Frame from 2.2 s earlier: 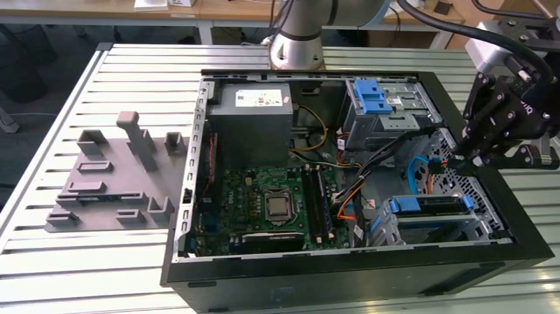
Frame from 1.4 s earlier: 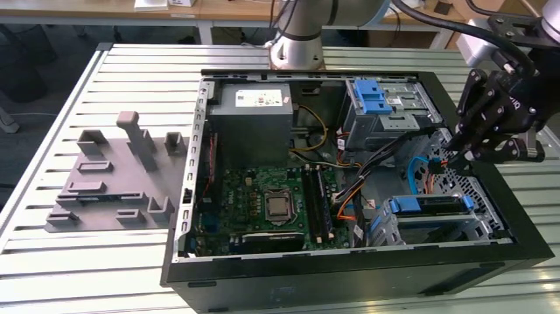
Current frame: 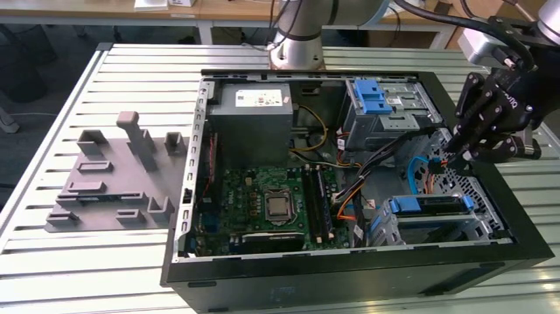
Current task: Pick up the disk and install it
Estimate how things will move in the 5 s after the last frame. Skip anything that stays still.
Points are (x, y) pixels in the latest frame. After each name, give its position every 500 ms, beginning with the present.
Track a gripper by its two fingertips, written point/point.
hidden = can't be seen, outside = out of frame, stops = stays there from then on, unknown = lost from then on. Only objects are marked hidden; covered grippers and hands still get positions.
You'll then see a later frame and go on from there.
gripper: (452, 151)/(457, 164) (453, 151)/(457, 164) (454, 155)/(459, 167) (458, 162)/(460, 166) (457, 162)/(459, 165) (454, 162)/(455, 166) (453, 163)/(455, 167) (454, 165)/(455, 169) (453, 168)/(455, 172) stops

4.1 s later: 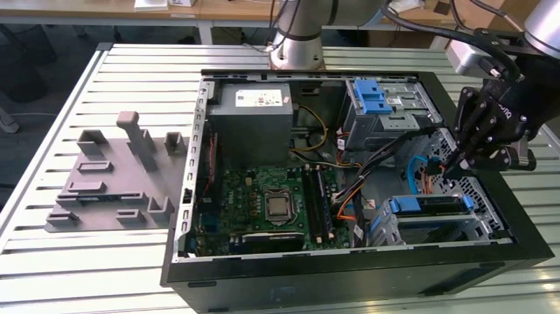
gripper: (453, 168)/(455, 172) (453, 170)/(455, 174) (455, 170)/(456, 174) (455, 171)/(457, 175) (456, 173)/(458, 178) (454, 174)/(456, 179) (453, 175)/(455, 179) (454, 179)/(456, 183) (456, 184)/(458, 188) stops

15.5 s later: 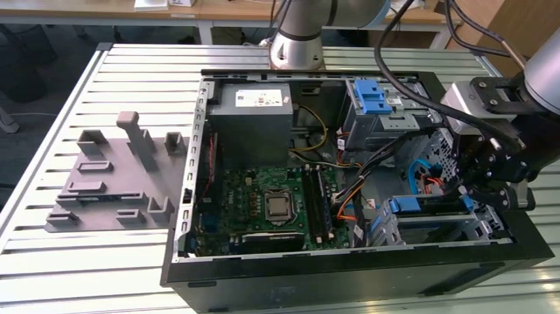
gripper: (453, 191)/(453, 192) (453, 191)/(453, 192) (453, 191)/(453, 192) (454, 191)/(454, 191) (456, 188)/(456, 188) (455, 187)/(455, 188) (451, 188)/(451, 188) (451, 186)/(451, 186) (455, 181)/(455, 182) (449, 180)/(450, 180) (451, 176)/(451, 176)

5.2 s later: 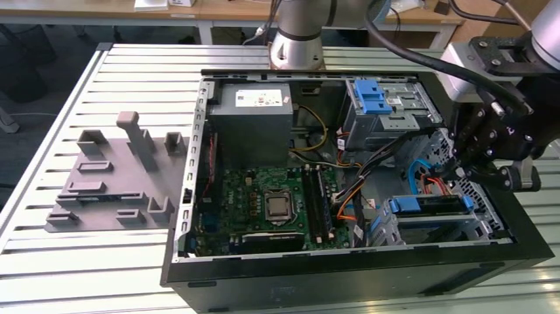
gripper: (450, 175)/(450, 175) (445, 175)/(445, 176) (444, 175)/(444, 176) (442, 171)/(442, 172) (438, 168)/(438, 169) (435, 165)/(437, 170) (433, 162)/(437, 172) (433, 162)/(437, 172) (431, 163)/(436, 173) (429, 166)/(434, 176) (430, 170)/(432, 174)

